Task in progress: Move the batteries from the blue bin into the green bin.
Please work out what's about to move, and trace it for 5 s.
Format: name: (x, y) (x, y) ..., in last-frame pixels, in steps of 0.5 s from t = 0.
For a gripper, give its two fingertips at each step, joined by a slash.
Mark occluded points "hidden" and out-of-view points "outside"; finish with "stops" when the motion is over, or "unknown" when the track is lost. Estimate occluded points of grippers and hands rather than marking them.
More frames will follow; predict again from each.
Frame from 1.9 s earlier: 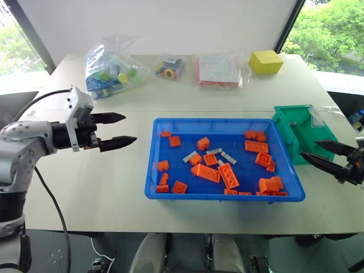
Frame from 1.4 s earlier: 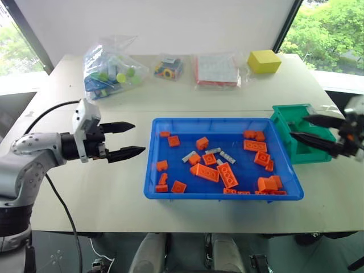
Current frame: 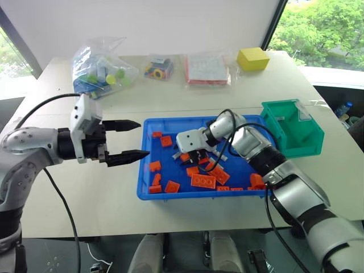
gray battery: (179, 154) (179, 153) (178, 154) (178, 136) (257, 115) (301, 123) (287, 143) hidden hidden hidden hidden
small orange brick: (185, 157) (186, 154) (189, 152) (193, 151) (195, 151) (194, 151) (192, 151) (197, 151) stops
left gripper: (141, 125)/(150, 152) (142, 118)/(151, 146) (144, 116)/(153, 142) (145, 117)/(154, 144) (149, 123)/(157, 149) (152, 124)/(160, 150) (155, 121)/(162, 148) (156, 119)/(164, 146) stops
right gripper: (182, 151)/(180, 164) (180, 150)/(177, 161) (178, 150)/(174, 158) (176, 133)/(174, 139) (257, 112)/(254, 117) (311, 106)/(299, 113) (292, 106)/(270, 121) (249, 143)/(232, 159) (238, 156)/(224, 171) (232, 170)/(221, 185) (228, 170)/(221, 186)

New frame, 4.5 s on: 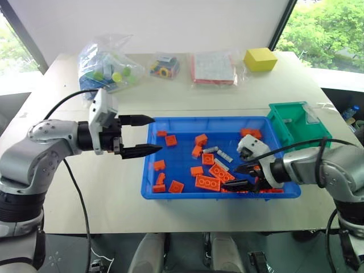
gray battery: (221, 165) (221, 166) (220, 167) (220, 167) (219, 167) (220, 167) (219, 167) (218, 167) (221, 158) (293, 105) (295, 138)
long orange brick: (222, 175) (220, 176) (219, 178) (220, 175) (236, 155) (251, 137) (250, 138) (249, 138) hidden (250, 139) (248, 138)
left gripper: (155, 121)/(163, 147) (156, 118)/(164, 145) (156, 115)/(164, 142) (159, 114)/(166, 141) (160, 113)/(167, 140) (161, 115)/(168, 142) (162, 118)/(168, 145) (162, 118)/(168, 146) (164, 116)/(170, 143) stops
right gripper: (232, 170)/(221, 185) (228, 170)/(221, 186) (225, 169)/(221, 187) (228, 170)/(224, 184) (243, 150)/(239, 164) (239, 138)/(231, 150) (220, 153)/(209, 165) (220, 163)/(210, 174) (224, 158)/(218, 164) (295, 105)/(289, 110) (303, 115)/(283, 121)

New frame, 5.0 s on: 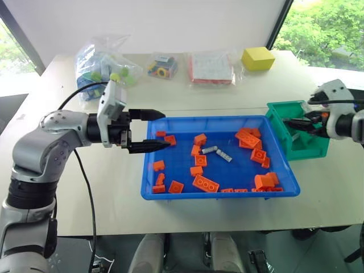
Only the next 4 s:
gray battery: (224, 155) (224, 156) (225, 156) (272, 130) hidden hidden hidden hidden hidden
gray battery: (209, 150) (210, 150) (211, 150) (210, 150) (208, 150) (207, 150) (208, 150) (222, 129) (296, 117)
right gripper: (303, 115)/(283, 121) (252, 140)/(239, 152) (229, 152)/(222, 160) (275, 128)/(269, 132) (272, 108)/(262, 119) (230, 123)/(225, 140) (205, 139)/(205, 156) (220, 126)/(218, 132) (296, 114)/(289, 118)

